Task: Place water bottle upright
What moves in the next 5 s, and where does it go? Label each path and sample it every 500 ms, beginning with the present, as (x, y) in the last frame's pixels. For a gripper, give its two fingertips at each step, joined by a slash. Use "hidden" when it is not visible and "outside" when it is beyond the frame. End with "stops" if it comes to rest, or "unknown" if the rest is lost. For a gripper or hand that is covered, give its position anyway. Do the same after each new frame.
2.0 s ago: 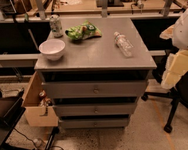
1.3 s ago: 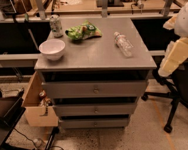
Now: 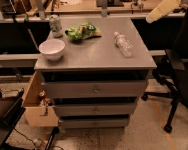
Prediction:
robot gripper with yellow fingers: (148, 20)/(160, 4) (145, 19)/(160, 3) (133, 16)/(155, 3) (122, 22)/(152, 15) (114, 33)/(144, 26) (113, 38)/(142, 29) (112, 43)/(140, 32) (112, 47)/(136, 35) (116, 49)/(131, 40) (117, 47)/(128, 41) (117, 47)/(127, 40)

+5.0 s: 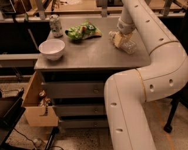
clear plastic water bottle: (123, 43) (125, 41) (129, 34) (136, 25) (142, 19) (145, 18) (145, 23) (139, 30) (135, 32) (133, 29) (132, 27)
robot gripper with yellow fingers: (117, 47)/(127, 40) (118, 45)/(128, 38) (122, 39)/(131, 33) (128, 30)/(136, 24) (135, 24)/(141, 18) (138, 24)/(143, 18) (138, 28)/(143, 21) (132, 34)/(137, 28) (128, 36)/(133, 30) (126, 33)/(131, 28) (126, 31)/(131, 26)

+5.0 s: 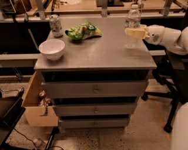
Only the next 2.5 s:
clear plastic water bottle: (132, 27) (130, 29) (129, 31) stops
robot gripper with yellow fingers: (126, 31)/(131, 26) (124, 33)/(130, 28) (123, 35)/(128, 29) (123, 35)/(129, 30) (123, 35)/(128, 30) (121, 38)/(129, 28)

